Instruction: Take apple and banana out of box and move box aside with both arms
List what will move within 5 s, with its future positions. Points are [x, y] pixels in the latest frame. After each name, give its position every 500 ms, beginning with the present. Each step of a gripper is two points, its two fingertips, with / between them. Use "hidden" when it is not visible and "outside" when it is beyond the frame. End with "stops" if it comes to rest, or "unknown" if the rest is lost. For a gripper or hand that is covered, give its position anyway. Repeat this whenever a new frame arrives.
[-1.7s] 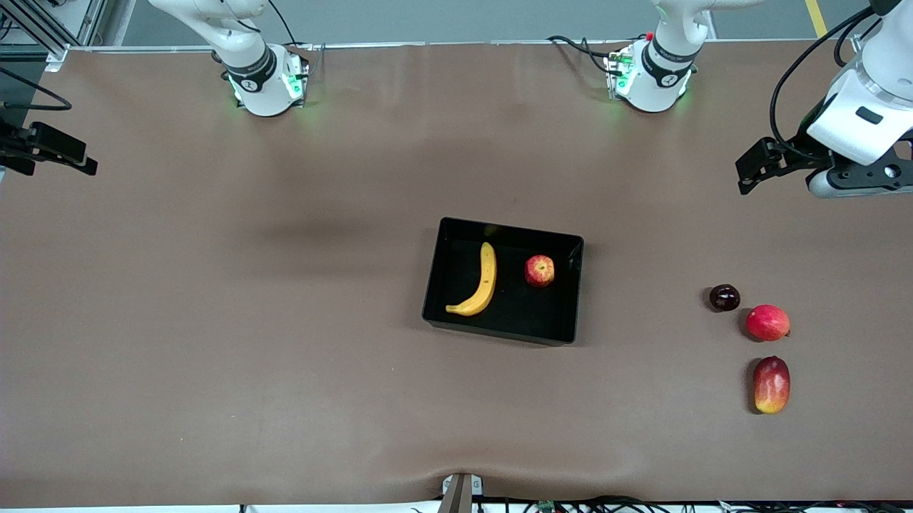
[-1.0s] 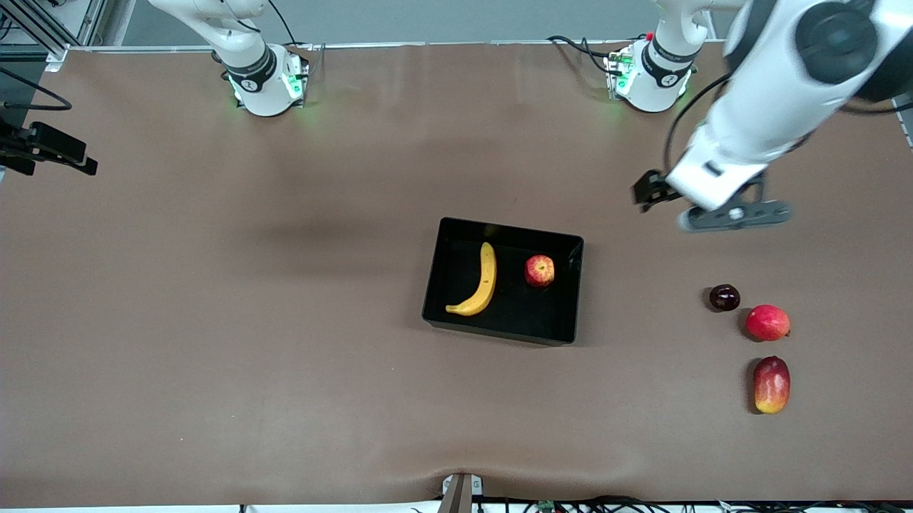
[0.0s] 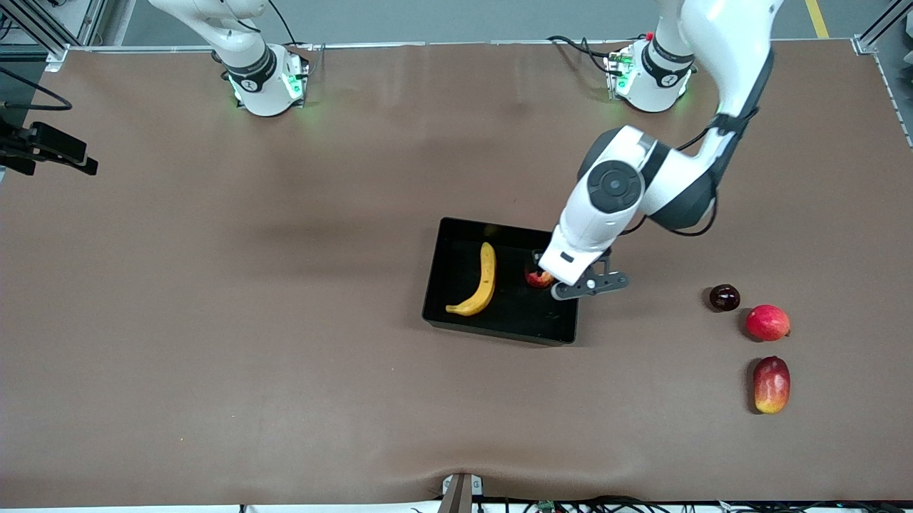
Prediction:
red apple: [539, 271] hidden hidden hidden [573, 288] [624, 302] [666, 318] [685, 327] [692, 332] stops
robot's left gripper: [539, 272]/[581, 265] [522, 273]/[560, 266] [517, 274]/[553, 267] [522, 274]/[546, 270] [533, 281]/[561, 276] [617, 305]/[647, 302] [656, 323]/[684, 319] [672, 331]/[699, 327] [676, 334]/[706, 328] [670, 334]/[712, 327] [599, 307]/[643, 301]
robot's right gripper: [36, 169]/[94, 169] [36, 169]/[94, 169] [36, 169]/[94, 169] [36, 169]/[94, 169] [33, 172]/[91, 172] [40, 198]/[96, 198] [46, 204]/[101, 204] stops

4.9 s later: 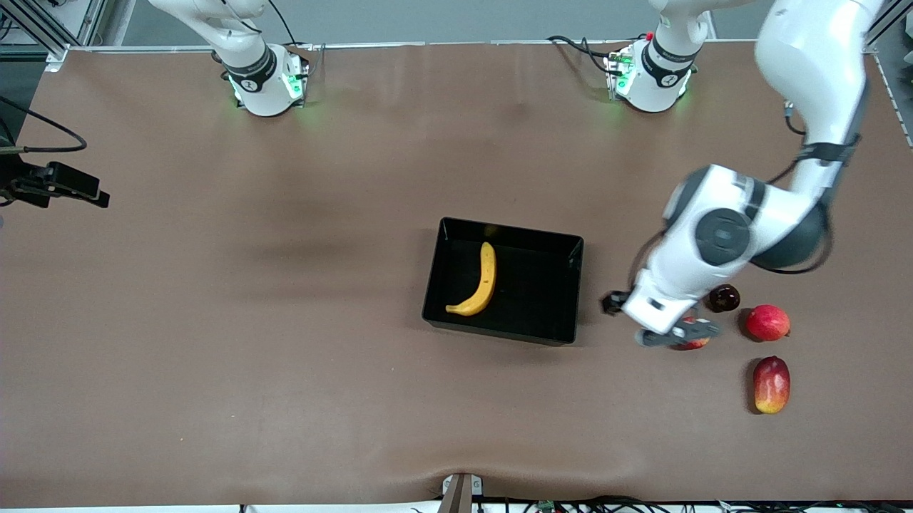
yellow banana: [481, 285] [481, 285] [481, 285] [479, 285] [476, 286] [494, 300] [522, 320] [552, 340] [627, 355] [701, 370] [728, 376]
robot's left gripper: [614, 312]/[658, 306] [509, 278]/[551, 272] [475, 279]/[514, 278] [459, 276]/[496, 278] [467, 281]/[485, 282] [467, 290]/[481, 290] [474, 299]/[490, 299] [548, 334]/[566, 332] [648, 362]/[666, 363] [721, 372]/[738, 378] [726, 377]/[742, 383]
robot's right gripper: [50, 202]/[105, 202] [50, 202]/[105, 201] [51, 201]/[106, 200] [51, 201]/[106, 200] [51, 201]/[106, 200] [50, 201]/[105, 201] [52, 202]/[107, 201] [85, 221]/[139, 217] [168, 244]/[216, 236] [296, 256]/[342, 254] [389, 262]/[430, 262]

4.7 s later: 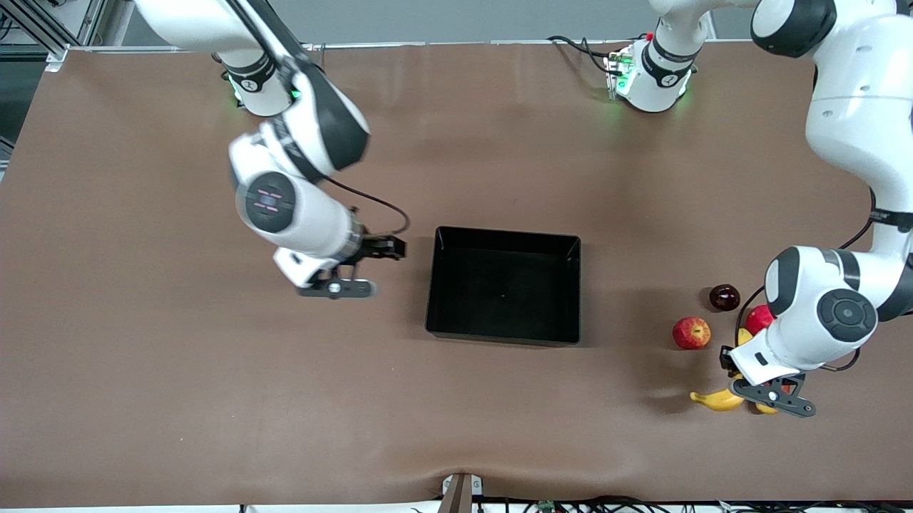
black box: [504, 285] [504, 285] [504, 284] [489, 285] [431, 287] [316, 282] [202, 272] [188, 275] [196, 272] stops
robot's left gripper: [731, 374]/[748, 380] [719, 376]/[734, 382] [713, 374]/[740, 384] [731, 382]/[779, 396] [745, 356]/[799, 369] [753, 304]/[811, 312] [754, 267]/[814, 274] [770, 227]/[836, 234] [753, 189]/[818, 190] [761, 186]/[826, 187] [755, 176]/[820, 177]
robot's right gripper: [350, 256]/[394, 255] [406, 268]/[445, 268] [430, 280]/[442, 280] [426, 281]/[429, 281] [359, 275]/[361, 275] [226, 273]/[228, 273] [124, 267]/[126, 267] [116, 269]/[118, 269] [131, 267]/[134, 267] [58, 280]/[88, 271] outside/[22, 280]

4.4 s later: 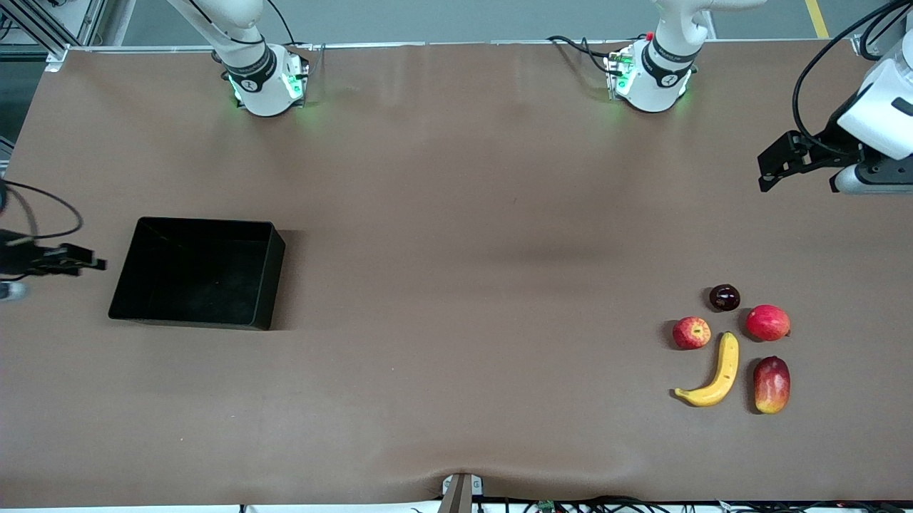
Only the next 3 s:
robot's right gripper: [78, 273]/[102, 267] outside/[22, 280] outside/[51, 241] [51, 179]/[107, 169] [23, 178]/[82, 172] [23, 186]/[83, 180] [12, 185]/[74, 179]

